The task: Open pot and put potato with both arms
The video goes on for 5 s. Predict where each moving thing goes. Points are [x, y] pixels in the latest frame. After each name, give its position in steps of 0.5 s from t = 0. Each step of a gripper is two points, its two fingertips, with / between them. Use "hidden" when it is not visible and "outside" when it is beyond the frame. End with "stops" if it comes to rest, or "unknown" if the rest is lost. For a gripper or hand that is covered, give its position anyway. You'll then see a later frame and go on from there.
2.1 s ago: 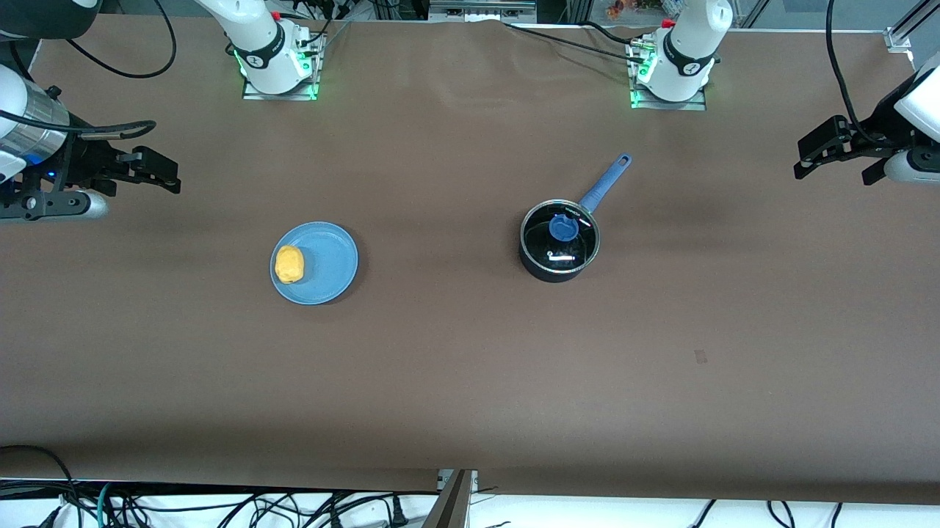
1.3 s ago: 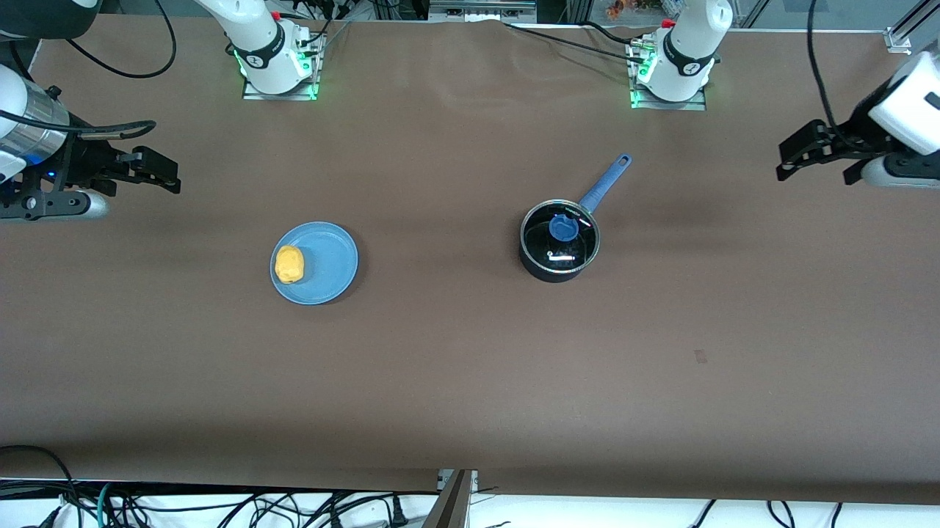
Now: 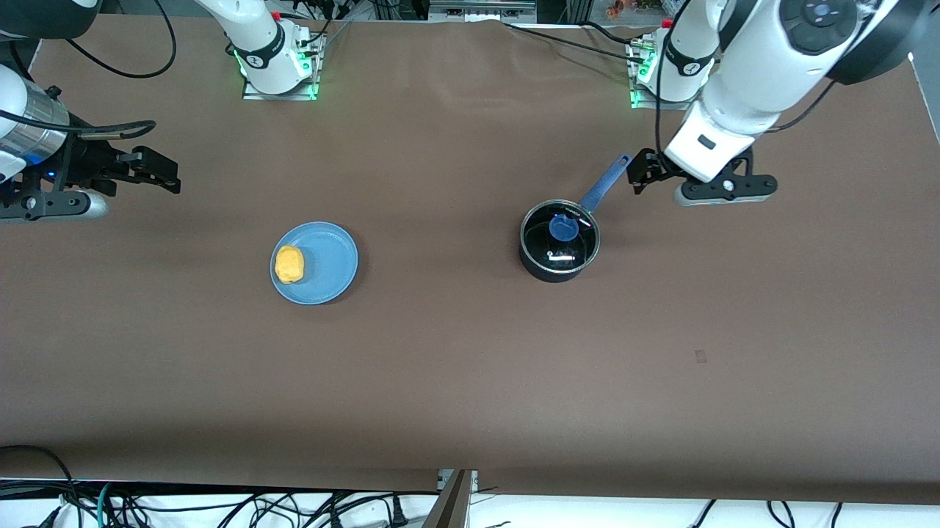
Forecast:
robot's left gripper: [637, 188]/[689, 185] [604, 196]/[652, 189] [580, 203]/[623, 194] [563, 202]/[603, 192] [548, 211]/[586, 198] [544, 221]/[580, 207] [544, 225]/[578, 210] [542, 233]/[576, 216] [546, 241]/[579, 224] stops
robot's right gripper: [117, 190]/[176, 188] [117, 190]/[176, 188] [117, 190]/[176, 188] [124, 201]/[181, 198] [158, 236]/[210, 234] [217, 261]/[262, 257] [240, 262]/[282, 258] [269, 263]/[308, 260] stops

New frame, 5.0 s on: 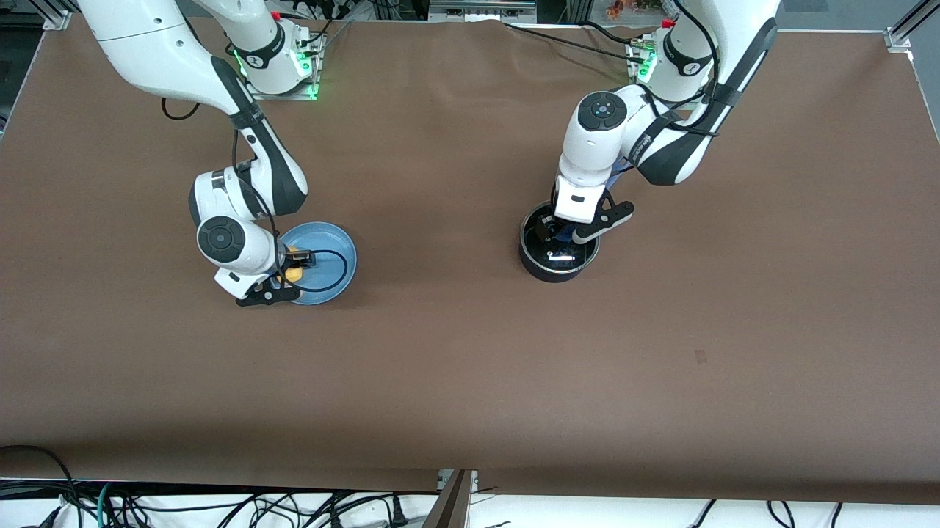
yellow potato: [289, 264] [299, 268] [309, 273] [328, 273] [339, 271] [394, 260] [462, 261] [512, 244] [547, 234] [555, 229] [558, 259]
glass lid with blue knob: [560, 236] [562, 235] [564, 235] [569, 241] [578, 242] [619, 247] [688, 253] [731, 258] [742, 263] [734, 265] [724, 267]
robot's left gripper: [548, 241]/[576, 226] [551, 241]/[572, 229] [552, 241]/[572, 229] [555, 247]/[576, 235] [564, 250]/[587, 238] [604, 258]/[630, 247] [675, 261]/[704, 255] [727, 264]/[756, 262] [729, 269]/[756, 268] [722, 270]/[748, 269] [712, 269]/[737, 268]
robot's right gripper: [274, 268]/[305, 264] [278, 270]/[302, 268] [294, 272]/[319, 271] [312, 275]/[338, 275] [328, 271]/[353, 272] [381, 257]/[406, 263] [457, 256]/[478, 268] [508, 239]/[525, 255] [544, 229]/[560, 244] [552, 225]/[568, 239] [545, 221]/[568, 243]

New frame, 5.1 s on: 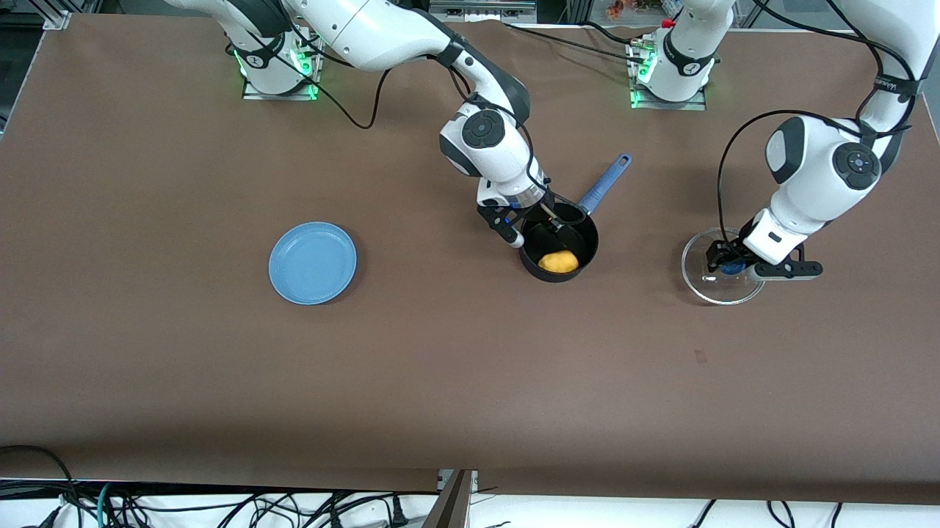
yellow potato: [558, 263] [560, 248] [561, 240] stops
glass lid with blue knob: [723, 267] [708, 269] [698, 270] stops
robot's left gripper: [711, 269]/[735, 268] [695, 270]/[718, 270] [686, 273]/[708, 273] [685, 274]/[712, 274] [695, 279]/[728, 278] [724, 273]/[763, 271] [776, 258]/[822, 255] [797, 242]/[848, 238] [800, 226]/[853, 222] [795, 226]/[853, 220] [814, 219]/[869, 216]
robot's right gripper: [544, 221]/[569, 243] [508, 222]/[539, 245] [404, 227]/[449, 237] [247, 239]/[300, 234] [132, 220]/[190, 220] [97, 193]/[160, 191] [97, 198]/[160, 193] stops

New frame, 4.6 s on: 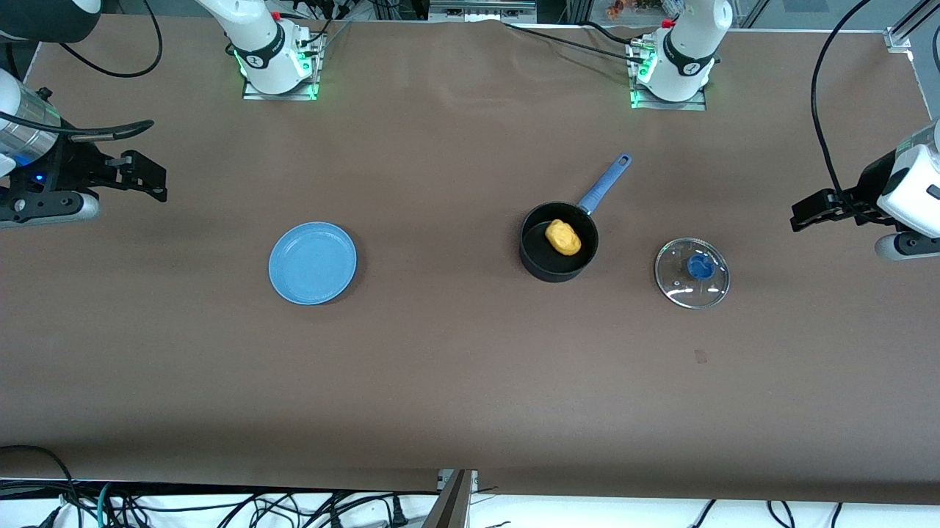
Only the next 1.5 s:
robot's left gripper: [794, 225]/[852, 218] [815, 219]/[871, 216] [802, 208]/[860, 208] [803, 204]/[861, 204]

